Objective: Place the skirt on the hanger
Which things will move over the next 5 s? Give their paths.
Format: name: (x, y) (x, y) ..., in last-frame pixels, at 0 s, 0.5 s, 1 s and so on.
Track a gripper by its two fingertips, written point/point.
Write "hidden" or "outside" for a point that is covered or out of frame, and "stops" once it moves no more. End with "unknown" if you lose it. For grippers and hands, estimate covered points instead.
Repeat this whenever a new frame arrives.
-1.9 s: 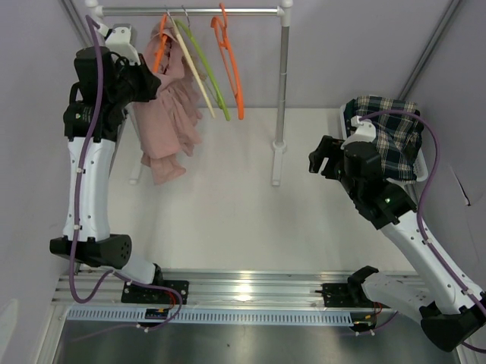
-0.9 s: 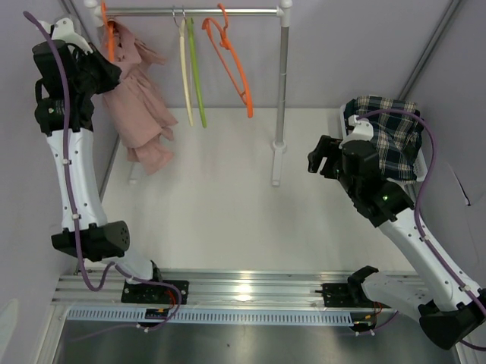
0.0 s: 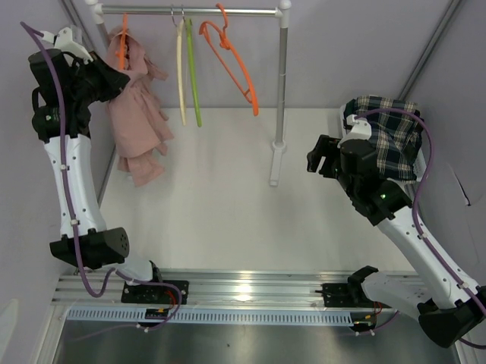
pink skirt: (135, 108) (134, 94) (139, 94) (151, 97) (145, 96) stops
orange hanger: (122, 56) (115, 46) (121, 47) (127, 48) stops
dark plaid skirt: (384, 138) (384, 138) (384, 138) (384, 138) (387, 138) (387, 138) (388, 137) (391, 131) (376, 130) (342, 140) (301, 164)
robot's left gripper: (126, 77)/(127, 77) (121, 62)/(122, 61) (125, 65)/(129, 62) (108, 61)/(123, 54) (145, 76)/(164, 74) (195, 147)/(209, 153) (206, 169)/(218, 176) (207, 173)/(219, 181) (210, 172)/(221, 179) (214, 176)/(225, 183) (215, 178)/(226, 184)
robot's right gripper: (309, 154)/(332, 157) (309, 155)/(331, 157) (308, 155)/(331, 158) (311, 155)/(334, 158) (351, 130)/(372, 140) (368, 139)/(387, 152) (377, 148)/(377, 149) (385, 128)/(385, 128) (378, 77)/(378, 77) (320, 88)/(320, 88) (311, 95)/(311, 95)

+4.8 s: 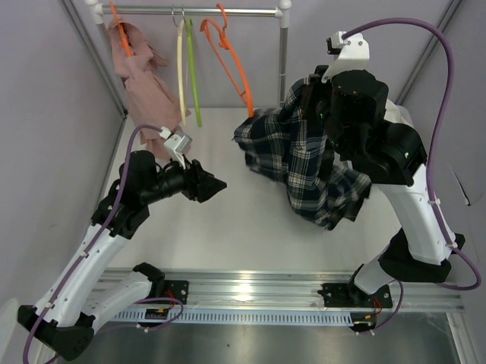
dark plaid skirt: (304, 155) (294, 186) (289, 203) (290, 203) (290, 203) (290, 204) (292, 208) (294, 210) (294, 211) (292, 213) (289, 215)
robot's left gripper: (215, 177)/(226, 184) (215, 183)/(227, 189) (217, 201)/(229, 201) (219, 194)/(232, 191) (224, 194)/(236, 191) (229, 199)/(238, 196) (230, 197)/(240, 195) (220, 213)/(232, 209) (232, 216)/(240, 211) (234, 220)/(234, 220) (230, 223)/(236, 219)
robot's right gripper: (306, 88)/(306, 88) (340, 135)/(340, 135) (323, 184)/(340, 190) (273, 197)/(290, 197) (281, 197)/(286, 197) (297, 194)/(297, 194) (298, 219)/(298, 219) (293, 228)/(293, 228) (288, 231)/(288, 231) (273, 199)/(290, 197) (262, 179)/(279, 173)

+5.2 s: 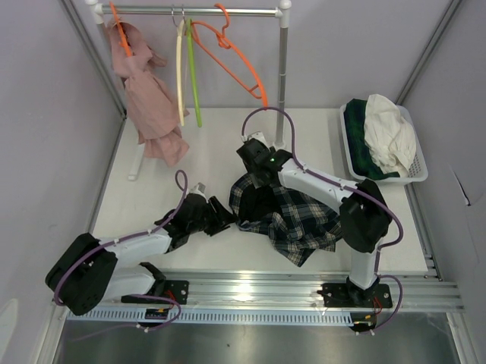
dark plaid skirt: (289, 215) (289, 215) (289, 215) (290, 211) (258, 186) (261, 168) (256, 201) (256, 199) (255, 200) stops
robot's left gripper: (229, 225)/(238, 219) (231, 219)/(241, 212) (232, 222)/(241, 216) (235, 212)/(235, 212) (197, 149)/(197, 149) (188, 129)/(188, 129) (207, 183)/(207, 183) (206, 197)/(206, 197) (203, 193)/(208, 192) (199, 180)/(211, 181) (181, 136)/(193, 139)
robot's right gripper: (263, 180)/(277, 174) (266, 177)/(276, 173) (268, 175)/(274, 172) (277, 171)/(277, 171) (310, 125)/(310, 125) (312, 109)/(312, 109) (317, 170)/(317, 170) (312, 191)/(323, 193) (310, 198)/(310, 198) stops

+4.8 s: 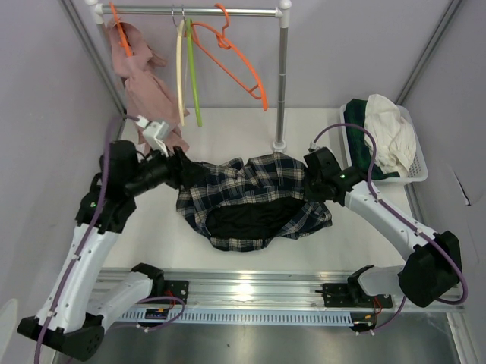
cream hanger: (181, 67) (181, 67) (181, 67) (181, 67) (182, 67) (192, 67) (209, 65) (206, 63) (192, 64) (179, 67) (174, 65)
green hanger: (193, 68) (193, 68) (193, 68) (195, 68) (196, 67) (202, 67) (220, 66) (224, 63) (223, 61) stops
orange hanger: (232, 58) (232, 58) (232, 58) (233, 58) (233, 58) (236, 58) (237, 60) (249, 56) (253, 54) (249, 57) (240, 61)
robot's left gripper: (197, 165)/(209, 169) (156, 73)/(170, 71) (171, 55)/(185, 52) (171, 57)/(186, 55) (180, 62)/(185, 61) (190, 62)/(192, 61) (220, 64)/(222, 64) (201, 60)/(204, 60) (193, 59)/(195, 59) (177, 61)/(180, 61) (173, 53)/(176, 53)

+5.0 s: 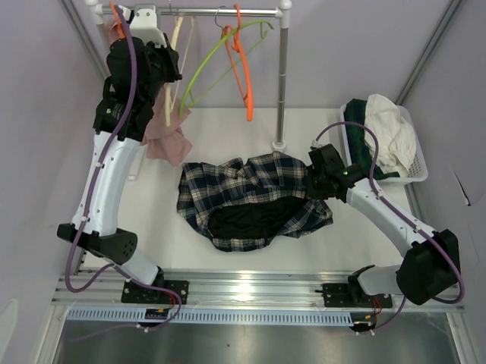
cream hanger: (174, 65) (169, 72) (179, 103) (200, 151) (218, 195) (224, 213) (234, 210) (244, 208) (254, 206) (260, 204) (264, 208)
robot's left gripper: (173, 53)/(176, 53) (168, 65)/(171, 65) (152, 80)/(155, 81) (154, 119)/(157, 120) (193, 198)/(194, 199) (206, 211)/(207, 213) (221, 205)/(222, 207) (231, 204)/(232, 205) (242, 203)/(243, 205) (248, 202)/(249, 203) (251, 204)/(252, 205)

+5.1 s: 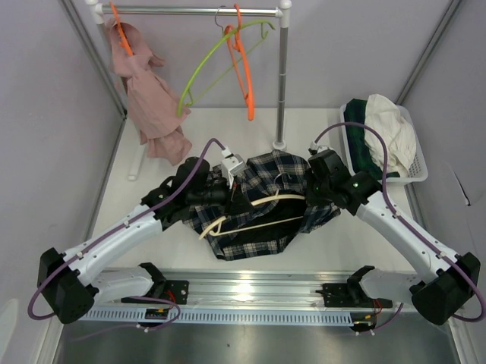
cream hanger: (265, 209) (266, 208) (267, 208) (267, 208) (268, 208) (269, 209) (272, 208) (283, 199) (289, 194) stops
dark plaid skirt: (260, 204) (260, 204) (260, 204) (260, 204) (260, 204) (260, 204) (262, 204) (265, 202) (268, 199) stops
robot's left gripper: (253, 206)/(254, 208) (254, 206)/(255, 207) (256, 206)/(257, 207) (256, 206)/(257, 207) (256, 207)/(257, 208) (256, 207)/(257, 208) (223, 188)/(237, 196) (204, 207)/(216, 209) (227, 232)/(240, 237) (230, 236)/(245, 241) (236, 230)/(238, 231)
robot's right gripper: (306, 199)/(308, 198) (299, 195)/(309, 195) (276, 195)/(287, 192) (275, 192)/(284, 190) (274, 193)/(283, 191) (278, 191)/(278, 191) (281, 190)/(281, 190) (292, 181)/(292, 181) (293, 176)/(293, 176) stops

